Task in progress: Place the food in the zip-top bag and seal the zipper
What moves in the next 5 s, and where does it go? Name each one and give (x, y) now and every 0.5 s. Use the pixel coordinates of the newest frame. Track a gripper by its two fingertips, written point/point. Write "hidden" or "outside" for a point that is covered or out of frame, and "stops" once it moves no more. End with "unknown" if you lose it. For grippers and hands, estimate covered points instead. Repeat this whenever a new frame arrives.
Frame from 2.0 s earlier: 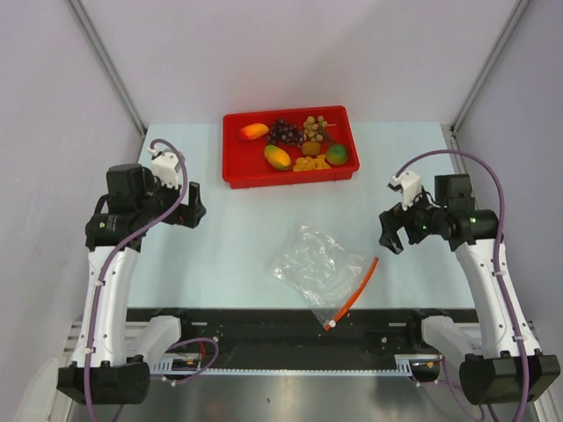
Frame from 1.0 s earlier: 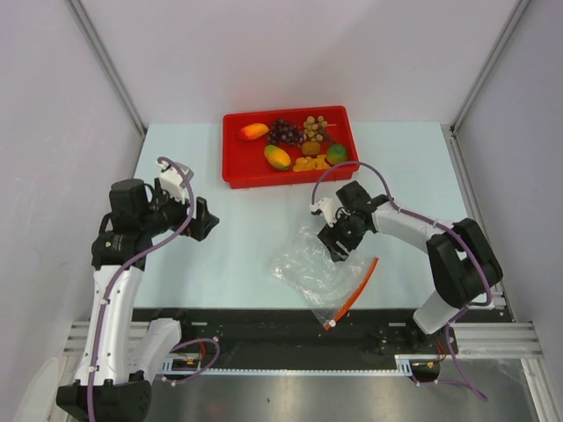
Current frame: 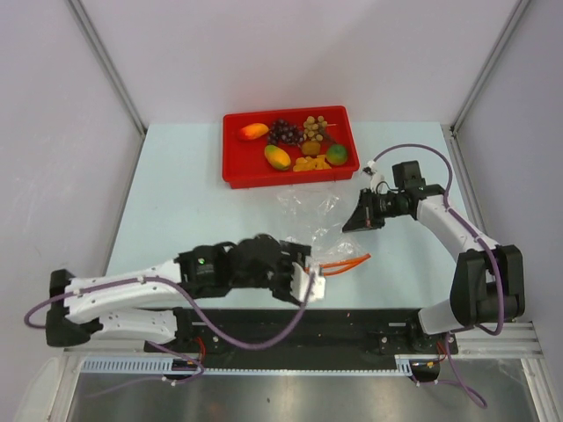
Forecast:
clear zip-top bag with orange zipper: (318, 232) (318, 232) hidden (356, 167) (365, 174) (372, 176) (370, 176) (376, 180) (386, 191) (377, 197) (368, 195)
left gripper: (308, 266)/(309, 248) (348, 275)/(315, 257) (339, 237)/(333, 220) (352, 200)/(349, 193) (367, 199)/(366, 194) (372, 201)/(370, 196) (374, 205)/(372, 199) (386, 215)/(384, 209) (377, 219)/(376, 213) (351, 202)/(351, 195) (358, 207)/(358, 201)
right gripper: (345, 232)/(342, 229) (345, 235)/(342, 232) (368, 207)/(350, 199) (408, 199)/(386, 182) (401, 201)/(380, 185) (395, 198)/(385, 188) (405, 204)/(389, 184) (404, 204)/(395, 190) (403, 208)/(399, 202) (402, 215)/(398, 210) (397, 211)/(388, 204)

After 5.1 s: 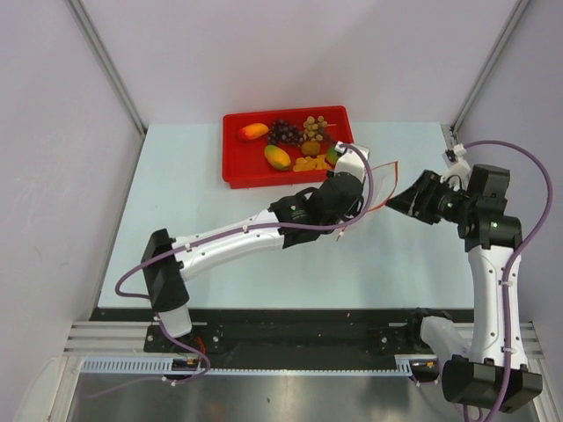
clear zip-top bag with orange zipper: (367, 195) (368, 197) (373, 201) (381, 202) (375, 203) (370, 199) (369, 199) (367, 199) (360, 202) (353, 205) (353, 207)
yellow-green mango: (277, 157) (277, 157) (277, 157) (277, 157) (277, 157) (277, 157) (277, 157) (276, 157) (278, 150) (319, 117) (359, 179)
left gripper: (359, 208)/(359, 202) (364, 215)/(364, 209) (362, 211)/(362, 205) (345, 191)/(348, 185) (329, 183)/(338, 174) (273, 149)/(288, 144) (268, 160)/(287, 155) (266, 161)/(286, 158) (270, 158)/(285, 152) (322, 138)/(310, 113) (352, 198)/(345, 173)
right gripper: (397, 210)/(386, 203) (388, 215)/(378, 205) (394, 211)/(390, 205) (411, 210)/(408, 206) (393, 206)/(391, 203) (386, 198)/(383, 195) (385, 197)/(382, 194) (382, 198)/(380, 195) (371, 200)/(369, 198) (360, 198)/(357, 195) (363, 201)/(360, 198)

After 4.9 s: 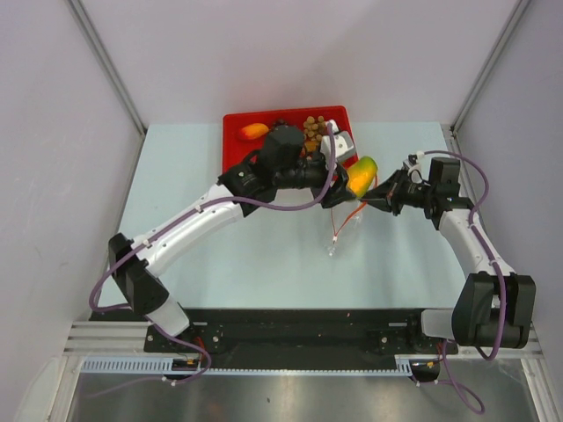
clear zip-top bag with orange zipper: (353, 207) (352, 207) (353, 207) (360, 202) (367, 204) stops
yellow-green mango: (359, 178) (355, 191) (351, 194) (359, 198) (371, 219) (371, 220) (370, 220) (369, 220) (369, 219) (369, 218) (374, 219)
orange-red mango: (253, 131) (253, 131) (253, 131) (253, 131) hidden hidden hidden hidden hidden (352, 181) (362, 216)
left gripper: (353, 197)/(345, 171) (350, 206)/(350, 183) (322, 189)/(338, 168) (284, 147)/(304, 134) (280, 145)/(299, 129) (257, 150)/(265, 131) (248, 145)/(259, 126) (246, 141)/(257, 121) (286, 157)/(289, 136) (361, 191)/(349, 169) (364, 202)/(373, 174)
right gripper: (362, 200)/(360, 198) (363, 204)/(361, 201) (364, 204)/(361, 201) (371, 200)/(369, 198) (380, 205)/(377, 202) (379, 206)/(376, 203) (378, 207)/(375, 204) (377, 206)/(374, 203) (375, 204)/(372, 201) (373, 201)/(370, 199) (378, 203)/(375, 200)

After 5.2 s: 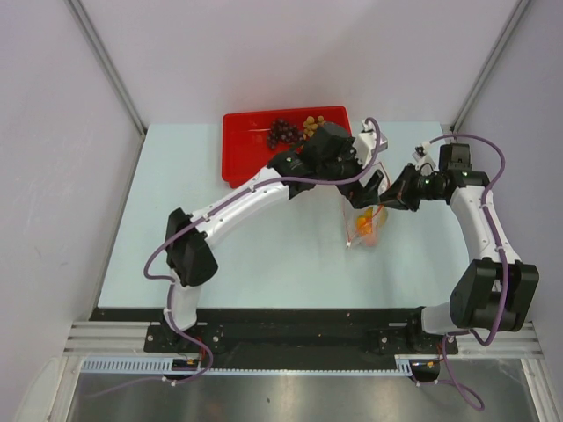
clear zip-top bag with orange zipper: (367, 208) (369, 208) (356, 221) (358, 226) (362, 222) (371, 223) (372, 220) stops
yellow-green mango: (376, 219) (369, 221) (353, 232) (355, 238) (366, 234) (379, 241) (377, 239) stops
orange-red mango: (366, 229) (363, 230) (341, 239) (346, 247) (353, 241) (364, 245) (361, 242) stops
purple grape bunch: (285, 133) (285, 133) (285, 133) (285, 133) (285, 133) (285, 133) (285, 133) (285, 133) (285, 133) (281, 135) (285, 121)
left gripper: (364, 206)/(381, 176) (342, 217)/(357, 185) (348, 210)/(353, 207) (351, 211)/(356, 208) (350, 207)/(356, 204) (339, 196)/(341, 169) (297, 161)/(311, 145) (278, 145)/(298, 137) (282, 147)/(299, 136) (277, 144)/(286, 133) (285, 124)/(290, 116)
right gripper: (380, 203)/(377, 200) (377, 204)/(374, 201) (389, 210)/(375, 201) (383, 233)/(370, 222) (381, 228)/(378, 224) (387, 225)/(384, 223) (384, 221)/(381, 218) (383, 218)/(380, 215) (384, 217)/(382, 215) (384, 216)/(382, 213) (378, 213)/(375, 211)

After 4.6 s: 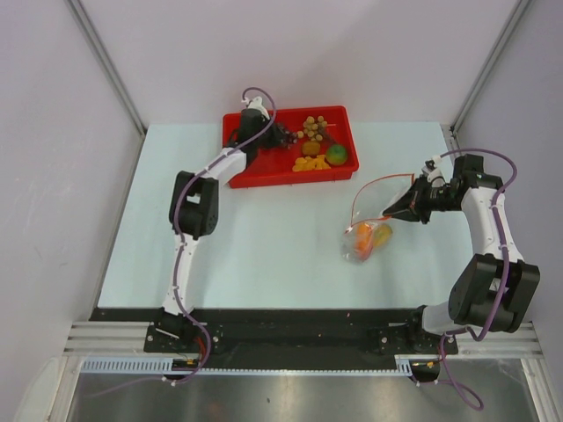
purple grape bunch: (280, 135) (286, 117) (333, 154) (360, 189) (361, 201) (360, 211) (358, 220) stops
left gripper: (275, 143)/(283, 133) (288, 118)/(292, 111) (334, 148)/(338, 141) (366, 182)/(368, 176) (352, 177)/(358, 167) (333, 167)/(343, 154) (314, 157)/(328, 141) (310, 157)/(326, 142) (309, 159)/(324, 145) (308, 160)/(322, 147) (306, 161)/(319, 147)
right gripper: (384, 215)/(382, 213) (376, 213)/(374, 210) (373, 211)/(371, 209) (372, 211)/(370, 208) (376, 213)/(373, 210) (380, 214)/(377, 212) (384, 216)/(381, 213) stops

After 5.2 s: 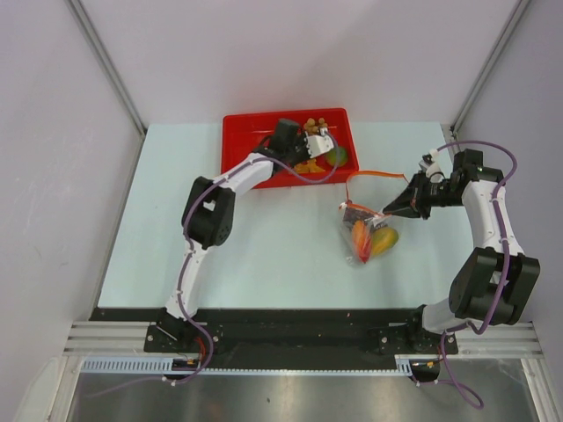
clear zip-top bag with orange zipper: (370, 217) (370, 216) (370, 215) (370, 215) (370, 215) (370, 215) (368, 216) (365, 216) (363, 217) (333, 212) (305, 207)
yellow-green mango: (383, 242) (383, 241) (383, 240) (383, 240) (383, 240) (382, 240) (382, 240) (381, 239) (379, 240) (342, 228) (308, 217)
orange-red mango: (362, 242) (362, 241) (362, 240) (362, 239) (362, 239) (361, 239) (360, 239) (360, 240) (357, 241) (324, 233) (294, 226)
purple grape bunch: (358, 222) (358, 220) (358, 219) (358, 218) (358, 218) (357, 218) (356, 218) (354, 219) (352, 219) (317, 212) (284, 206)
brown kiwi: hidden (314, 150) hidden hidden (309, 142) (319, 142) (354, 166) (375, 212) (376, 219) (341, 206) (307, 193)
left gripper: (304, 160)/(317, 146) (305, 143)/(322, 139) (305, 157)/(321, 151) (308, 156)/(320, 148) (304, 150)/(311, 141) (314, 151)/(315, 139) (340, 168)/(339, 145) (340, 189)/(353, 159) (336, 190)/(347, 173) (305, 186)/(312, 180) (274, 183)/(280, 178)
right gripper: (384, 214)/(382, 211) (384, 211)/(382, 208) (384, 209)/(381, 206) (384, 208)/(381, 206) (384, 208)/(381, 206) (382, 208)/(380, 206) (379, 208)/(376, 205) (376, 208)/(373, 205) (372, 209)/(369, 206) (354, 210)/(352, 208) (338, 211)/(335, 208)

